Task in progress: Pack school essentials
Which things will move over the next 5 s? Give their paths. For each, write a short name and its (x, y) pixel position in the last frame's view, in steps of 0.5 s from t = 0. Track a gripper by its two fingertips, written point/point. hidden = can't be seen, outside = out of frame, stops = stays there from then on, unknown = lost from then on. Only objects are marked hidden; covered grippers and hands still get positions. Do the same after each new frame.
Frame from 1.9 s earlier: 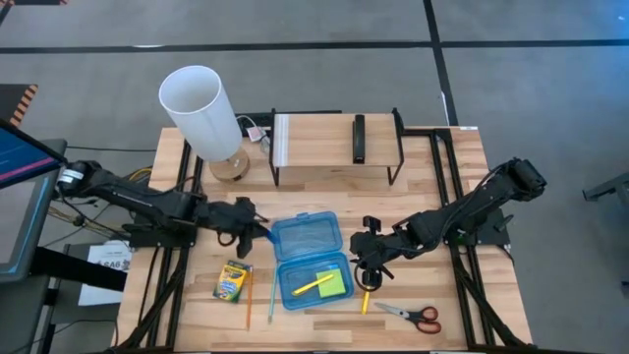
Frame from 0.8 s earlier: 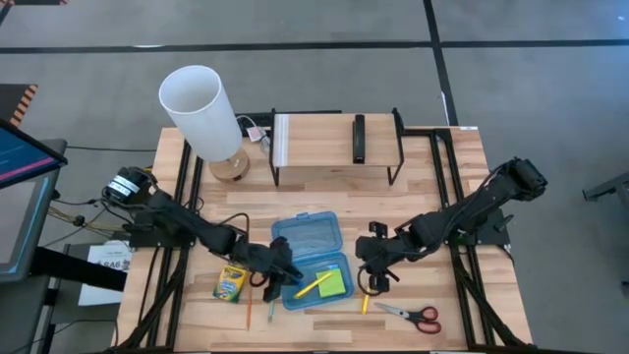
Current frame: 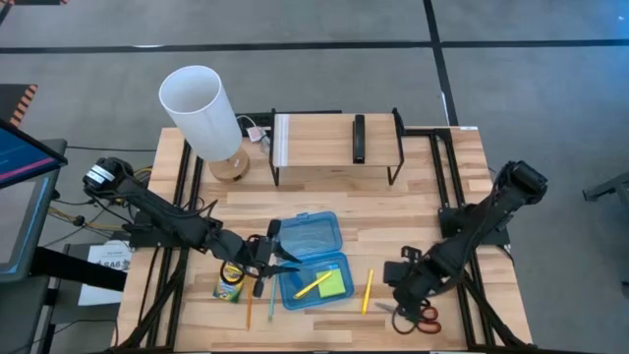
red-handled scissors: (411, 317) (411, 317) (411, 317) (409, 315) (402, 296) (395, 282) (391, 278) (393, 275) (399, 252) (404, 226) (403, 225)
robot's left gripper: (301, 263)/(300, 269) (292, 271)/(290, 276) (285, 267)/(282, 272) stops
robot's right gripper: (397, 296)/(398, 284) (420, 316)/(421, 304) (422, 321)/(422, 310) (420, 328)/(420, 316) (414, 305)/(416, 294) (402, 285)/(405, 273) (392, 284)/(395, 267) (397, 280)/(399, 264) (404, 264)/(405, 260) (406, 256)/(406, 254) (408, 238)/(411, 234)

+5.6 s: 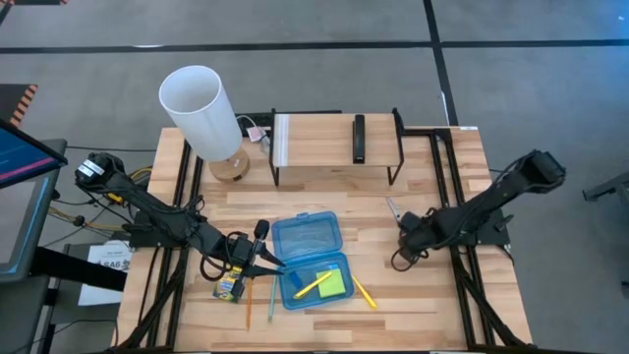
red-handled scissors: (402, 223) (400, 223) (397, 222) (382, 234) (364, 250) (323, 273) (314, 280) (313, 281) (313, 281) (314, 280) (321, 276)
robot's left gripper: (286, 268)/(284, 273) (286, 268)/(284, 273) (286, 267)/(284, 273) (286, 267)/(284, 273) (285, 267)/(283, 273) (272, 274)/(270, 280) (266, 262)/(264, 268) stops
robot's right gripper: (409, 243)/(417, 232) (410, 241)/(412, 239) (409, 241)/(409, 241) (398, 248)/(399, 248) (375, 263)/(375, 262) (345, 279)/(345, 278) (337, 283)/(335, 278) (340, 284)/(334, 271) (305, 288)/(302, 279) (309, 286)/(309, 285) (323, 283)/(323, 282)

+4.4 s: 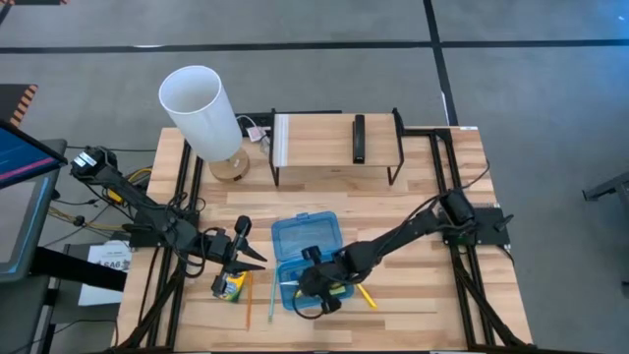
robot's right gripper: (306, 287)/(306, 286) (321, 283)/(320, 282) (338, 278)/(338, 278) (342, 278)/(342, 278) (338, 280)/(338, 279) (347, 283)/(347, 282) (375, 290)/(375, 288) (369, 312)/(371, 297) (367, 307)/(372, 291) (367, 307)/(373, 291) (376, 299)/(382, 285)

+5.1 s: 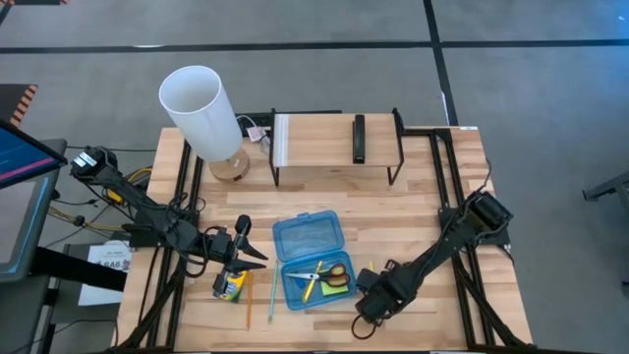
yellow marker: (374, 283) (381, 279) (384, 275) (385, 273) (385, 273) (384, 271) (351, 269) (332, 272) (323, 279) (318, 282) (316, 283)
robot's right gripper: (377, 297)/(383, 284) (384, 291)/(389, 281) (384, 287)/(389, 277) (381, 291)/(391, 278) (388, 287)/(395, 279) (395, 280)/(396, 279) (372, 273)/(373, 272) (333, 280)/(333, 278) (334, 279)/(334, 276) (337, 283)/(335, 268) (337, 280)/(336, 266)

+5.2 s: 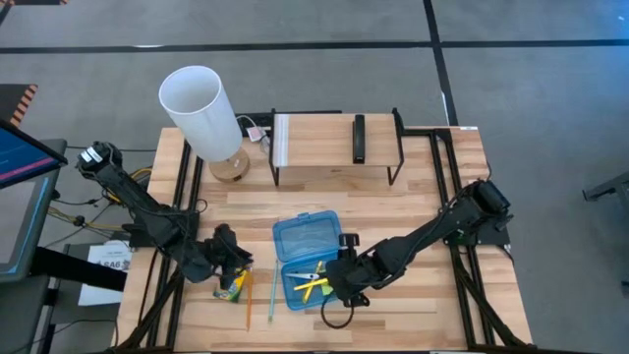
teal pencil: (273, 292) (273, 292) (273, 292) (273, 292) (273, 292) hidden hidden hidden (301, 284) (309, 280) (317, 275)
robot's left gripper: (252, 256)/(253, 260) (254, 272)/(255, 276) (271, 297)/(274, 305) (270, 294)/(277, 304) (264, 291)/(268, 296) (265, 293)/(265, 293) (258, 285)/(258, 285) (245, 296)/(245, 296) (280, 300)/(280, 300) (316, 279)/(316, 279) (315, 284)/(316, 286)
robot's right gripper: (336, 278)/(335, 264) (334, 277)/(333, 263) (334, 277)/(333, 263) (333, 277)/(333, 263) (332, 277)/(332, 263) (332, 277)/(331, 264) (332, 277)/(331, 264) (331, 276)/(331, 263) (336, 270)/(335, 257) (357, 252)/(359, 239) (357, 255)/(358, 242)

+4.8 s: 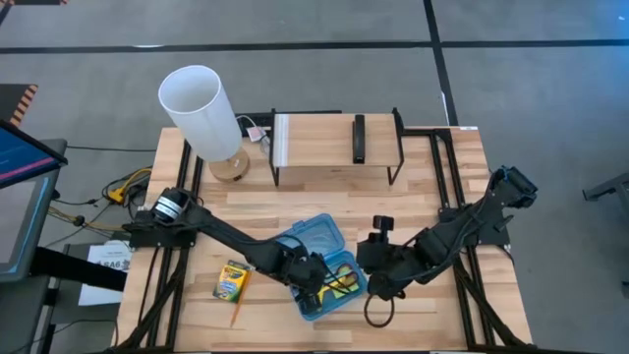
robot's left gripper: (316, 285)/(317, 285) (312, 281)/(314, 289) (271, 292)/(274, 301) (253, 295)/(257, 303) (246, 290)/(250, 297) (248, 286)/(252, 293) (241, 284)/(244, 288) (246, 282)/(251, 288) (247, 277)/(254, 285) (249, 281)/(252, 285) (254, 285)/(254, 286)
robot's right gripper: (358, 256)/(359, 243) (357, 254)/(358, 242) (356, 256)/(357, 243) (350, 257)/(351, 244) stops

